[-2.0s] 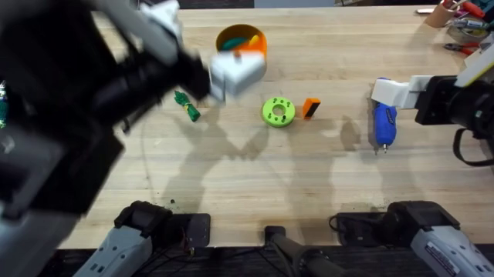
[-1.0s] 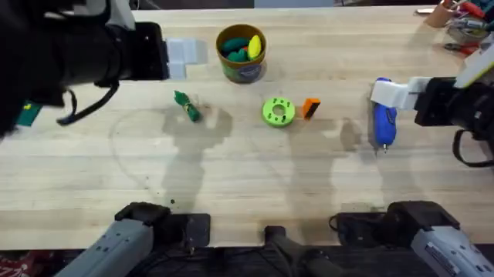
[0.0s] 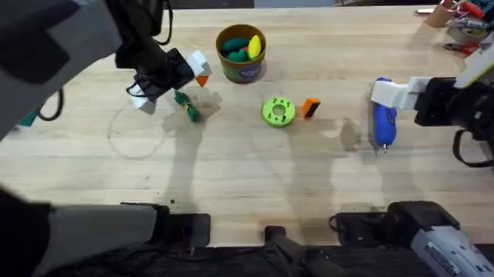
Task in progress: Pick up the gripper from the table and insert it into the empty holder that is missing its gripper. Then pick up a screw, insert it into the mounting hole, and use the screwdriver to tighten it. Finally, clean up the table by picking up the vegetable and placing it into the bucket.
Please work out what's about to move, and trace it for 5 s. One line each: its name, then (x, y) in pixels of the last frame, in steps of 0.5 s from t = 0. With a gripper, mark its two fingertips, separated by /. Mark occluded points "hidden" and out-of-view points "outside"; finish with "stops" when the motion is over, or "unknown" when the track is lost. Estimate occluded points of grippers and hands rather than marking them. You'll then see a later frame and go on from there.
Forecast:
left gripper: (202, 87)/(151, 113) (206, 95)/(161, 115) (196, 100)/(158, 115) (192, 104)/(166, 110) (187, 105)/(168, 109) (176, 81)/(155, 85) (163, 74)/(138, 78) (161, 73)/(129, 75) (170, 74)/(112, 75) (181, 74)/(92, 75) (183, 51)/(86, 52)

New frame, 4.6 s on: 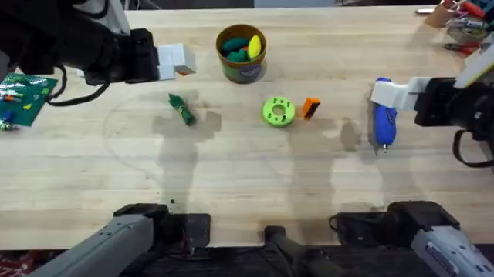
left gripper: (184, 75)/(88, 75) (182, 45)/(85, 46) (181, 34)/(87, 35) (180, 51)/(95, 55) (178, 71)/(96, 80) (186, 77)/(104, 84) (201, 81)/(115, 76) (230, 112)/(158, 86) (250, 143)/(191, 97) (253, 151)/(198, 102) (255, 157)/(203, 105)

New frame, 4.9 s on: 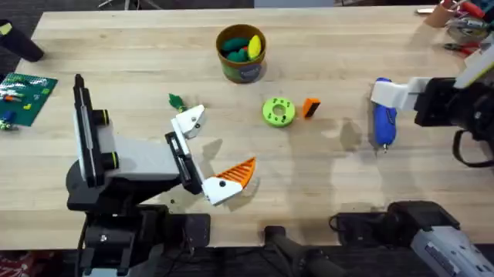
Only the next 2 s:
right gripper: (375, 91)/(381, 95) (375, 92)/(381, 96) (375, 93)/(381, 97) (381, 82)/(387, 89) (389, 68)/(394, 77)

